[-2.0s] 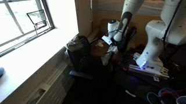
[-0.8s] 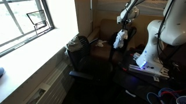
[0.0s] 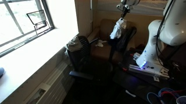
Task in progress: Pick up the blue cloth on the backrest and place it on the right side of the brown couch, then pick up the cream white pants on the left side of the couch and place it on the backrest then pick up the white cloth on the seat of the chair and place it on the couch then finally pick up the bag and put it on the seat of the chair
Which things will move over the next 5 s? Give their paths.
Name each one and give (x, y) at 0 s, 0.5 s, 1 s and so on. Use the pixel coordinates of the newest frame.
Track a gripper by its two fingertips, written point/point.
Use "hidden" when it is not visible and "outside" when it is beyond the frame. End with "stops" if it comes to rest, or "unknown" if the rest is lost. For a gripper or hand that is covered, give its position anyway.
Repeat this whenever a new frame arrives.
white cloth: (118, 29) (119, 24) (114, 19) (113, 19) (112, 29) (110, 39) (109, 46) stops
gripper: (122, 20)/(122, 20) (121, 17)/(121, 17) (116, 8)/(116, 8) (116, 8)/(116, 8) (114, 6)/(117, 6) (116, 9)/(120, 9) (123, 19)/(128, 18) (125, 23)/(130, 20) (131, 32)/(137, 29) (134, 28)/(140, 26) (137, 29)/(144, 29)

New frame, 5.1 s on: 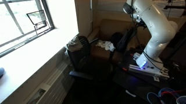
black backpack: (126, 40) (126, 40) (126, 40) (126, 40) (126, 40) (126, 40) (126, 39) (127, 34) (128, 30) (127, 26) (120, 23)
gripper: (137, 29)/(144, 29) (136, 28)/(143, 29) (136, 28)/(142, 28) (132, 28)/(138, 29) (132, 31)/(138, 31) (133, 31)/(137, 31) (135, 31)/(136, 31) (135, 22)/(137, 22) (137, 16)/(138, 16) (134, 14)/(135, 14) (123, 7)/(124, 6)

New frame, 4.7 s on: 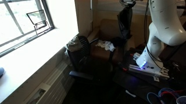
black backpack: (125, 23) (116, 22) (110, 22) (104, 21) (98, 18) (94, 20) (92, 26) (96, 31) (95, 37) (92, 43) (94, 46)
gripper: (129, 10)/(130, 9) (119, 7)/(120, 6) (115, 10)/(116, 10) (104, 5)/(104, 3) outside outside (90, 4)/(89, 3) (93, 9)/(92, 8) (95, 21)/(94, 20) (91, 29)/(90, 28) (93, 32)/(92, 32)

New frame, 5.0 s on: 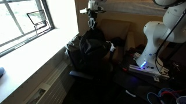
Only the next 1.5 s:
black backpack: (94, 46) (96, 48) (89, 47) (96, 62)
gripper: (93, 32)/(92, 32) (92, 32)/(91, 32) (83, 29)/(83, 28) (82, 29)/(82, 27)

